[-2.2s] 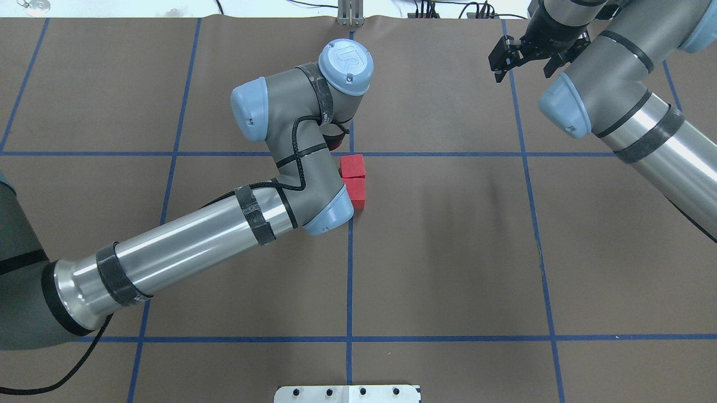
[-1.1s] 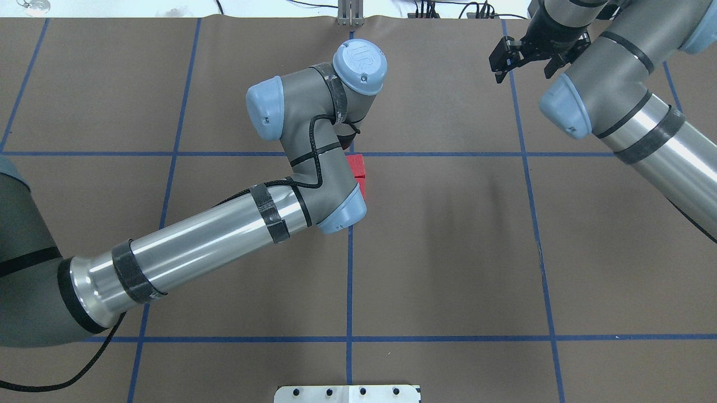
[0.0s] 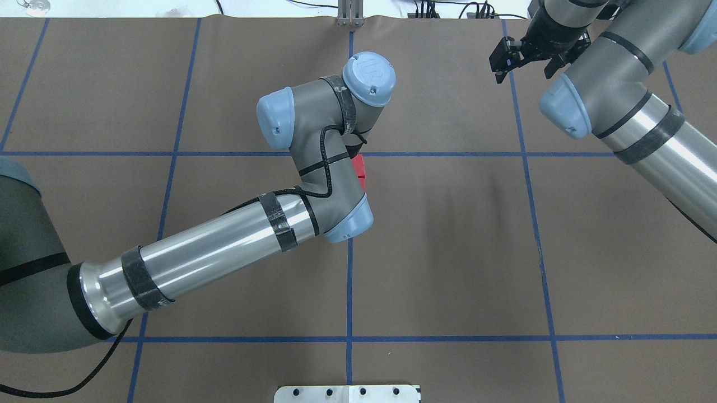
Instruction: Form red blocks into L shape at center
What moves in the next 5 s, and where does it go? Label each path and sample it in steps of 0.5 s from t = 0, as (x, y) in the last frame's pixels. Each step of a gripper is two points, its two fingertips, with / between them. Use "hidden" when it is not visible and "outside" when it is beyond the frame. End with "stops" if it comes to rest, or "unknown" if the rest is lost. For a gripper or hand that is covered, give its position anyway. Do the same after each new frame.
robot's left gripper: (325, 182)/(329, 162) (325, 182)/(329, 162) (325, 182)/(329, 162) (325, 182)/(329, 162) (325, 183)/(330, 161) (326, 187)/(331, 163) (324, 194)/(332, 159) (316, 182)/(324, 147) (294, 179)/(307, 145) (289, 195)/(301, 171) (297, 186)/(297, 186)

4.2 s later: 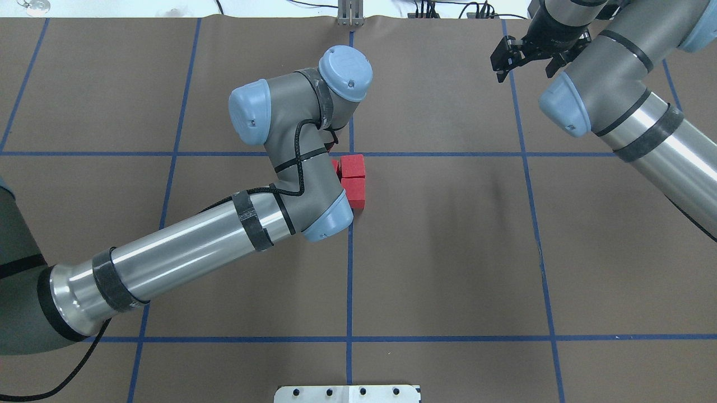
robot's left gripper: (289, 187)/(303, 155) (293, 191)/(298, 181) (298, 185)/(299, 185) (299, 182)/(299, 181) (305, 178)/(305, 178) (305, 177)/(305, 176) (306, 176)/(307, 176) (308, 177)/(308, 177) (307, 179)/(308, 178) (300, 185)/(300, 185) (273, 190)/(273, 190)
robot's right gripper: (501, 78)/(546, 74) (502, 78)/(547, 73) (504, 76)/(549, 71) (504, 75)/(549, 70) (505, 75)/(550, 70) (504, 75)/(549, 70) (504, 74)/(550, 70) (505, 74)/(550, 69) (506, 74)/(551, 69) (506, 73)/(551, 69) (511, 67)/(556, 63)

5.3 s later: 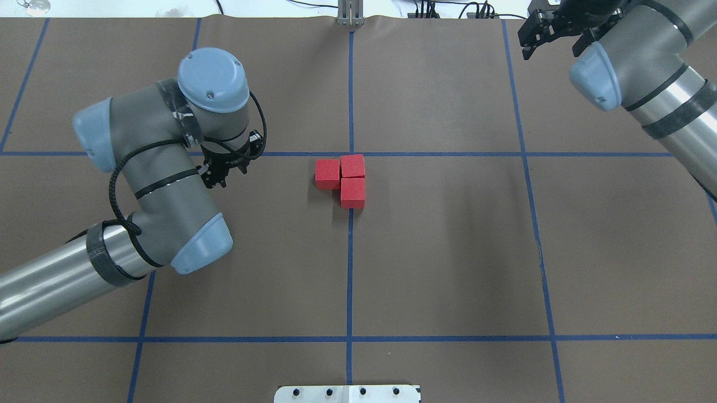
robot's left gripper: (227, 182)/(240, 173) (117, 134)/(168, 132) outside/(52, 111) outside outside outside stops
robot's right gripper: (526, 57)/(572, 54) (595, 55)/(642, 51) (639, 74)/(688, 71) (686, 87)/outside outside outside outside outside stops

